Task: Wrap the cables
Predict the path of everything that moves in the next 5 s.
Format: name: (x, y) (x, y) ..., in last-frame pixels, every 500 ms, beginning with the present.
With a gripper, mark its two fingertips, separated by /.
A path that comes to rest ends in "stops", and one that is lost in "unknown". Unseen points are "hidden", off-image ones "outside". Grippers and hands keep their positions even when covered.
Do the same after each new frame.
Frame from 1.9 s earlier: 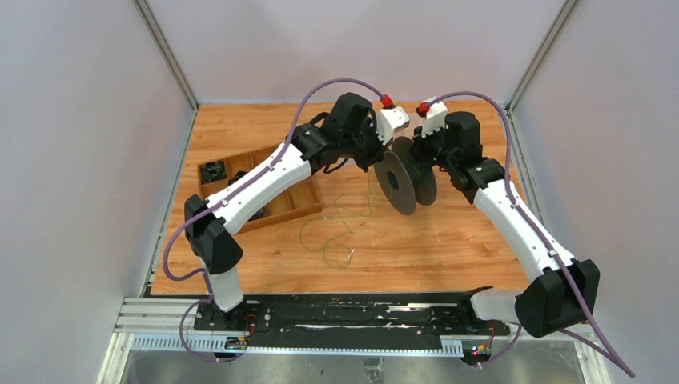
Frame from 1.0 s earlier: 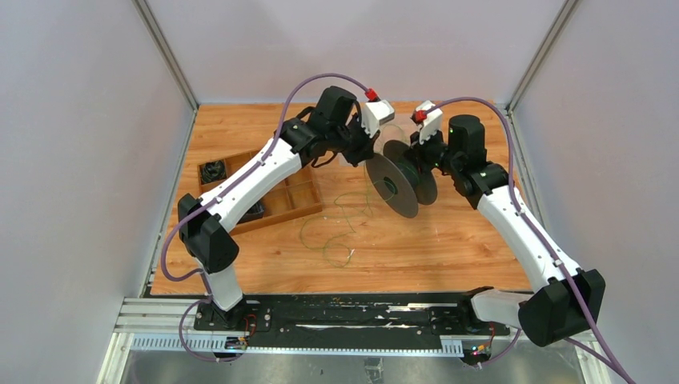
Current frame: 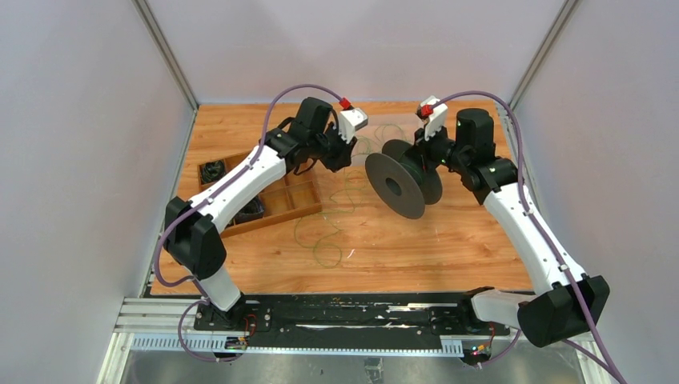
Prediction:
black spool: (403, 179) (404, 176) (407, 174) (406, 172) (408, 170) (417, 157) (427, 143) (437, 141) (442, 145) (442, 149) (440, 152)
thin green cable: (330, 220) (330, 223) (331, 225) (331, 225) (333, 225) (335, 227) (341, 232) (339, 241) (343, 243) (354, 241) (366, 232)
robot's left gripper: (347, 159)/(350, 163) (351, 172)/(361, 185) (349, 186)/(362, 202) (359, 194)/(367, 203) (369, 199)/(369, 200) (363, 210)/(363, 210) (357, 239)/(357, 239) (350, 261)/(350, 261) (351, 264)/(351, 264) (383, 263)/(383, 263) (398, 246)/(398, 246)
robot's right gripper: (406, 152)/(407, 151) (408, 149)/(408, 148) (412, 146)/(413, 145) (412, 143)/(412, 143) (414, 143)/(414, 142) (426, 126)/(427, 126) (443, 116)/(444, 116) (455, 116)/(456, 116) (458, 120)/(459, 120) (460, 121)/(461, 121) (453, 128)/(454, 128)

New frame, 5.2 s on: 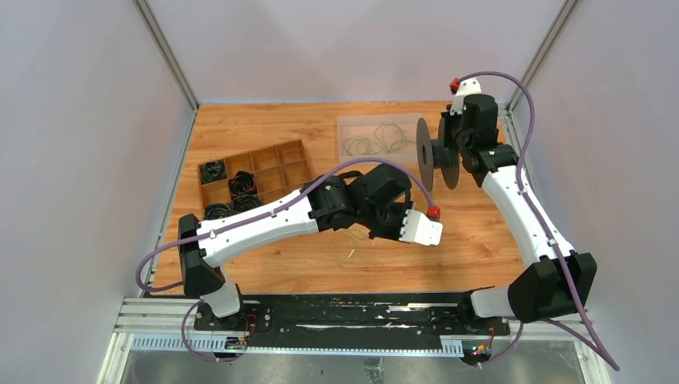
black spool: (438, 154) (429, 163) (421, 173) (410, 178) (404, 184) (397, 176) (400, 168) (407, 160) (410, 153) (412, 148) (413, 148)
thin green cable: (368, 227) (369, 208) (376, 179) (364, 160) (352, 165) (344, 173) (347, 181) (354, 190) (356, 206) (359, 211) (360, 214)
robot's left gripper: (403, 230)/(403, 230) (412, 185)/(412, 185) (395, 150)/(395, 150) (375, 135)/(375, 135) (356, 132)/(356, 132) (342, 145)/(342, 145) (345, 158)/(345, 158) (355, 168)/(355, 168) (368, 172)/(369, 172) (372, 181)/(373, 182) (370, 180)/(377, 186)
robot's right gripper: (449, 128)/(449, 128) (437, 135)/(438, 135) (424, 142)/(425, 142) (411, 151)/(412, 151) (404, 157)/(405, 156) (400, 145)/(401, 144) (407, 136)/(408, 135) (417, 129)/(418, 129) (424, 124)/(425, 124) (428, 121)/(429, 121) (430, 122)/(431, 122)

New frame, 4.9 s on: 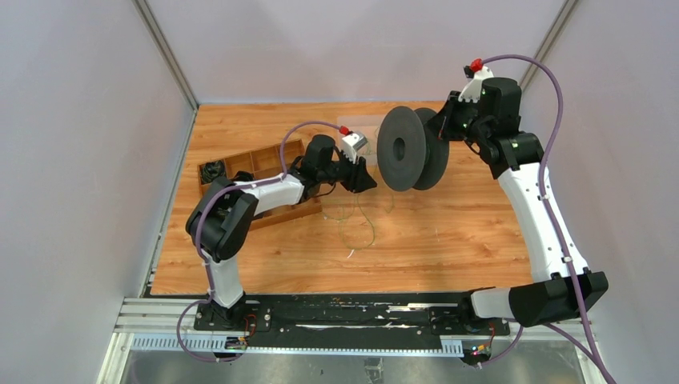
black spool: (413, 148) (416, 147) (416, 147) (415, 147) (416, 146) (417, 146) (419, 148) (420, 150) (421, 152) (424, 151) (434, 143)
thin green cable: (360, 213) (364, 214) (368, 216) (370, 218) (372, 220) (373, 222) (372, 222) (372, 221) (371, 220) (373, 222) (373, 228)
robot's left gripper: (371, 179)/(377, 184) (373, 179)/(382, 191) (388, 193)/(396, 207) (390, 194)/(400, 205) (397, 196)/(406, 208) (400, 197)/(408, 207) (381, 194)/(390, 208) (367, 187)/(377, 202) (366, 209)/(375, 218) (374, 215)/(374, 215) (358, 236)/(358, 236)
robot's right gripper: (429, 122)/(430, 122) (431, 121)/(432, 121) (433, 121)/(434, 121) (432, 122)/(433, 122) (432, 121)/(433, 121) (433, 120)/(434, 120) (438, 122)/(438, 122) (438, 125)/(438, 125) (438, 125)/(438, 125) (440, 127)/(441, 127) (451, 115)/(451, 115)

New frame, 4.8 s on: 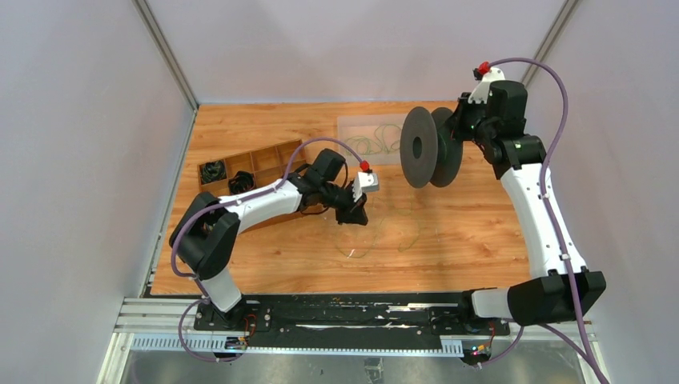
black spool: (431, 147) (442, 134) (441, 135) (440, 136) (431, 144) (425, 150) (424, 156) (420, 161) (418, 166) stops
thin green cable: (377, 226) (364, 233) (365, 218) (367, 203) (367, 177) (362, 129) (364, 110) (366, 107) (365, 109) (363, 112) (359, 120)
robot's left gripper: (367, 223)/(367, 223) (345, 251)/(345, 251) (347, 238)/(347, 238) (359, 204)/(359, 204) (386, 165)/(386, 165) (383, 96)/(383, 96) (370, 73)/(370, 73) (358, 61)/(358, 61) (351, 57)/(351, 57) (341, 64)/(341, 64) (335, 84)/(335, 84)
robot's right gripper: (447, 121)/(448, 121) (459, 108)/(460, 108) (466, 104)/(467, 104) (457, 111)/(458, 111) (439, 119)/(440, 119) (435, 123)/(436, 123) (431, 129)/(432, 128) (426, 134)/(427, 134) (421, 142)/(422, 141) stops

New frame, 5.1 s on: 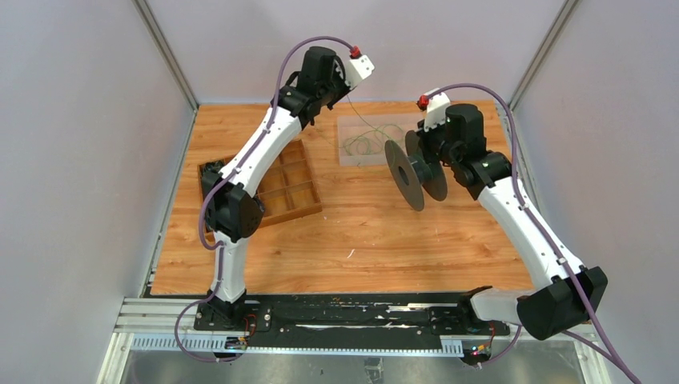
black spool: (416, 170) (414, 167) (413, 161) (412, 154) (413, 144) (416, 139) (421, 135) (427, 136) (427, 142) (430, 152) (429, 153)
thin green cable: (359, 122) (356, 128) (353, 138) (350, 149) (344, 163) (346, 179) (352, 195) (360, 210) (376, 216) (392, 221) (389, 218)
robot's left gripper: (335, 87)/(335, 87) (328, 96)/(328, 96) (326, 121)/(326, 121) (331, 125)/(331, 125) (340, 155)/(340, 155) (344, 167)/(344, 167) (360, 184)/(360, 184) (371, 205)/(371, 205) (386, 216)/(386, 216) (409, 219)/(409, 219) (415, 199)/(415, 199)
robot's right gripper: (419, 143)/(420, 142) (418, 140)/(419, 139) (421, 130)/(422, 130) (419, 126)/(420, 126) (427, 113)/(428, 113) (432, 109)/(433, 109) (439, 108)/(439, 108) (446, 108)/(447, 108) (446, 113)/(447, 113) (445, 125)/(446, 125) (443, 126)/(444, 126)

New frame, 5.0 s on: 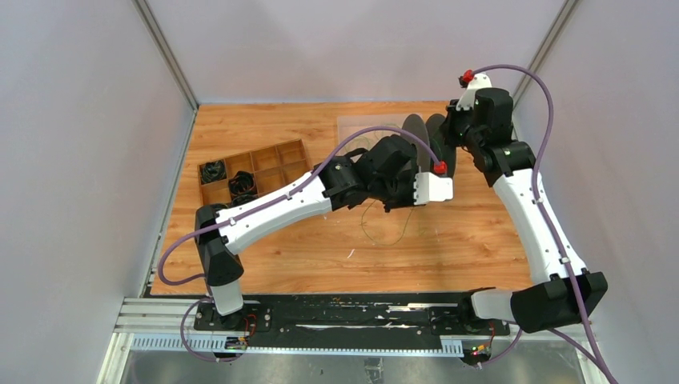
black spool: (429, 153) (426, 154) (424, 157) (422, 158) (419, 159) (417, 159) (415, 164) (414, 167) stops
thin green cable: (389, 217) (397, 207) (402, 195) (405, 181) (404, 172) (401, 164) (398, 160) (395, 161) (388, 147) (386, 157) (385, 168)
robot's left gripper: (415, 199)/(415, 199) (420, 176)/(420, 176) (415, 162)/(415, 164) (408, 151)/(408, 152) (408, 144)/(408, 144) (406, 137)/(406, 138) (392, 128)/(392, 129) (385, 132)/(385, 132) (367, 133)/(371, 138) (335, 136)/(341, 143) (338, 144)/(349, 161)
robot's right gripper: (442, 126)/(443, 126) (434, 126)/(435, 126) (432, 130)/(433, 130) (430, 130)/(431, 130) (425, 132)/(426, 131) (425, 132)/(426, 131) (420, 135)/(420, 134) (419, 139)/(419, 139) (417, 141)/(418, 141) (419, 144)/(420, 144) (418, 147)/(419, 146)

